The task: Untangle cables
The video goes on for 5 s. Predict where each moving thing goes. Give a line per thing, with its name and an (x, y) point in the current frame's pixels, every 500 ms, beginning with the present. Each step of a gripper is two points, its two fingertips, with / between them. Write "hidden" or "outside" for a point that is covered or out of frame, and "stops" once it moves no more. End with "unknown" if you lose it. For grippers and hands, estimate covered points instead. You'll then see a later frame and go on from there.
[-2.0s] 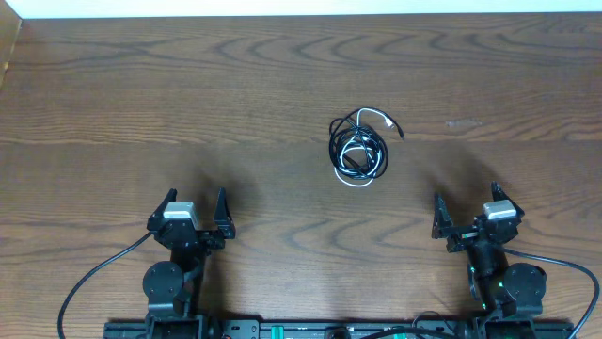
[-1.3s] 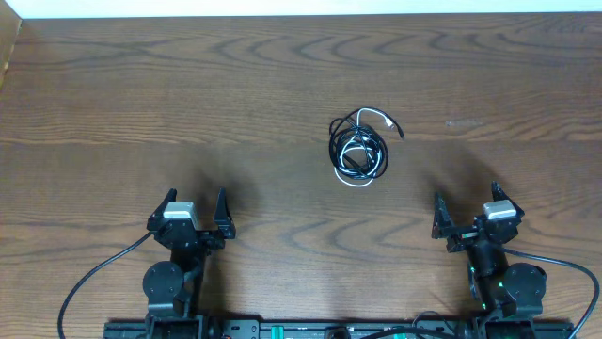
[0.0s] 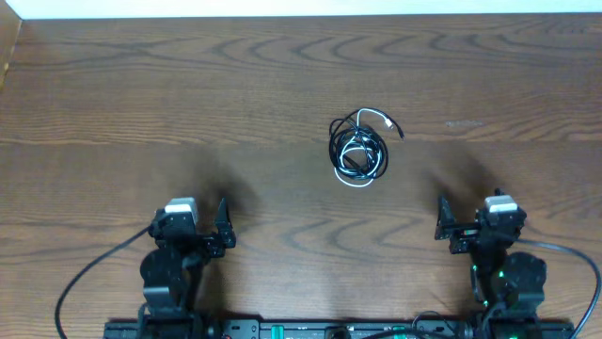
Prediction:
robot's left gripper: (180, 203)/(224, 200) (181, 199)/(226, 195) (178, 196)/(224, 189) (185, 173)/(229, 168) (230, 170)/(271, 173) (231, 172)/(272, 175) (232, 161)/(273, 161) (250, 167)/(291, 169) (249, 166)/(289, 168) (250, 160)/(290, 162) (250, 161)/(290, 162)
robot's right gripper: (441, 196)/(492, 190) (436, 175)/(485, 171) (428, 168)/(475, 165) (426, 164)/(473, 161) (426, 164)/(473, 160) (426, 164)/(473, 160) (398, 152)/(444, 142) (368, 145)/(410, 134) (367, 145)/(409, 134) (364, 127)/(401, 116) (362, 146)/(385, 142)

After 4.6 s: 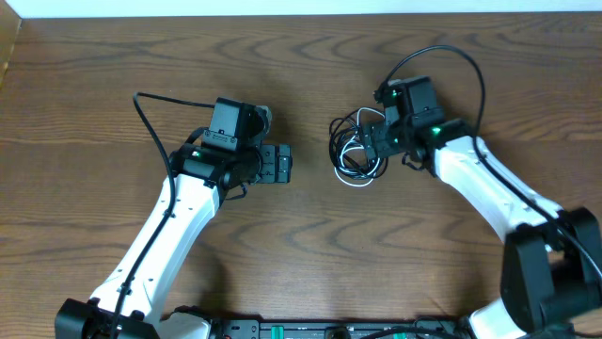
black cable: (359, 145) (358, 146) (362, 148) (374, 152) (371, 143) (371, 142) (375, 132) stops
white cable: (359, 153) (357, 152) (360, 155) (372, 163) (366, 152) (367, 152) (367, 141) (360, 134) stops
robot's left gripper: (250, 161)/(290, 162) (250, 161)/(290, 162) (250, 161)/(291, 162) (273, 161)/(311, 163) (292, 170)/(328, 173) (292, 170)/(328, 173) (298, 161)/(334, 164) (339, 129)/(366, 135) (346, 131)/(366, 139) (356, 129)/(380, 142) (351, 153)/(352, 153)
robot's right gripper: (361, 137)/(395, 128) (364, 145)/(384, 142) (379, 149)/(379, 149) (374, 127)/(374, 127) (385, 110)/(385, 110) (389, 113)/(389, 113) (390, 96)/(390, 96) (367, 79)/(367, 79) (378, 77)/(378, 77) (374, 86)/(374, 86) (380, 94)/(380, 94)

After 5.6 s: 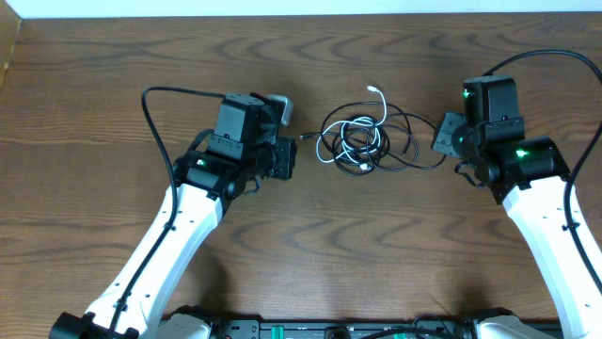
black cable: (375, 138) (375, 138) (373, 137) (367, 134) (379, 142) (376, 152) (374, 152) (364, 149) (354, 164) (344, 183) (351, 181)
white cable: (356, 136) (356, 136) (355, 135) (355, 135) (373, 138) (372, 140) (368, 141) (356, 137) (344, 148) (331, 163) (338, 154)
robot's left gripper: (293, 147)/(295, 148) (251, 130)/(253, 130) (259, 162)/(278, 162) (269, 157)/(290, 158) (320, 140)/(351, 149) (328, 155)/(358, 162) (294, 169)/(328, 173) (292, 171)/(327, 175) (258, 129)/(295, 130) (323, 140)/(332, 141) (324, 148)/(329, 149)
robot's right gripper: (448, 129)/(453, 131) (441, 142)/(468, 148) (388, 135)/(416, 138) (385, 112)/(385, 112) (403, 76)/(403, 76) (407, 99)/(423, 99) (390, 127)/(407, 126) (396, 134)/(396, 134) (378, 134)/(378, 134) (355, 140)/(355, 140) (404, 124)/(404, 124)

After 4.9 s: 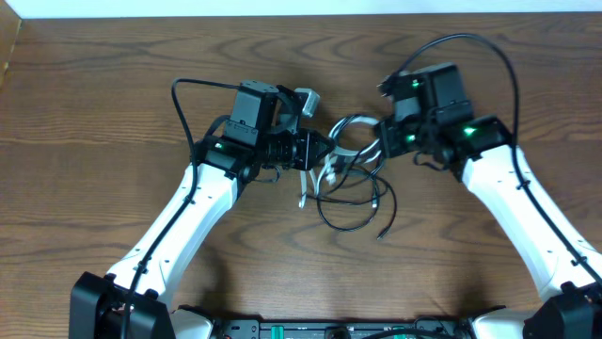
black cable: (354, 181) (343, 180) (343, 186) (342, 194) (347, 199) (344, 204) (337, 213) (337, 214) (337, 214) (335, 214) (328, 199)
white cable: (341, 153) (330, 156) (327, 162) (312, 180) (320, 182) (318, 188) (314, 199) (313, 200) (313, 200) (313, 200) (311, 188)
robot's left gripper: (328, 145)/(333, 146) (316, 131)/(334, 134) (326, 141)/(327, 141) (322, 156)/(323, 156) (334, 160)/(335, 160) (328, 157)/(329, 158) (311, 162)/(312, 163) (273, 168)/(298, 170) (291, 182)/(303, 182) (306, 189)/(314, 190) (300, 183)/(302, 183)
robot's right gripper: (372, 132)/(372, 132) (359, 130)/(359, 130) (358, 131)/(368, 127) (343, 145)/(370, 111) (337, 146)/(344, 132) (341, 147)/(341, 147) (436, 115)/(436, 115) (354, 166)/(367, 157) (348, 183)/(357, 177) (355, 184)/(355, 184) (391, 146)/(391, 146)

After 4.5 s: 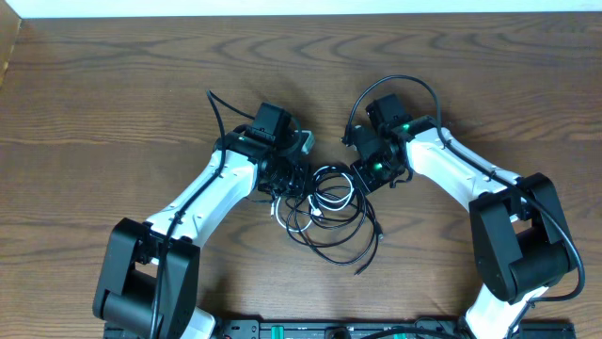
black cable: (335, 214) (328, 198) (320, 183) (317, 181) (315, 183) (312, 182) (309, 180) (307, 174) (303, 179) (304, 185) (332, 174)
white cable: (313, 200) (311, 187) (308, 175) (307, 172) (306, 172) (305, 173) (304, 173) (302, 172) (302, 172) (308, 169) (430, 144)
robot's left gripper: (307, 189)/(313, 190) (300, 183)/(302, 183) (300, 127)/(301, 128) (296, 132)/(298, 132) (296, 134)/(298, 135) (296, 135)/(298, 135) (294, 134)/(296, 135) (270, 102)/(272, 102) (264, 111)/(266, 112) (260, 115)/(262, 115) (195, 116)/(197, 116)
robot's right gripper: (355, 183)/(355, 183) (393, 143)/(393, 143) (355, 157)/(371, 151) (329, 164)/(351, 151) (331, 164)/(352, 153) (332, 164)/(351, 153) (331, 164)/(351, 153) (323, 158)/(346, 153) (327, 154)/(351, 168) (329, 153)/(329, 153) (510, 89)/(510, 89)

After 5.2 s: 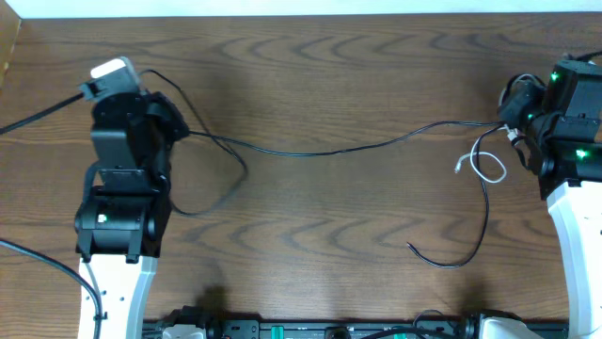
black cable: (348, 158) (341, 174) (335, 186) (335, 186) (335, 186) (329, 207) (325, 212) (325, 212) (324, 214) (323, 218) (323, 221)
white cable: (502, 132) (431, 132) (373, 133) (373, 133) (373, 133) (371, 172) (370, 184) (370, 184) (368, 185) (367, 188) (365, 190)
robot's left gripper: (147, 95)/(150, 94) (226, 131)/(258, 124) (253, 135)/(285, 134) (256, 143)/(287, 141) (256, 143)/(286, 141) (256, 143)/(286, 141) (291, 153)/(321, 155) (318, 162)/(339, 164) (331, 171)/(342, 173) (330, 171)/(344, 173) (338, 174)/(340, 174)
robot's right gripper: (526, 95)/(526, 95) (404, 124)/(407, 123) (383, 103)/(413, 96) (333, 106)/(358, 95) (338, 127)/(362, 119) (338, 175)/(347, 174) (362, 142)/(381, 140) (396, 136)/(415, 137) (395, 137)/(413, 138) (392, 136)/(409, 138) (385, 138)/(401, 139)

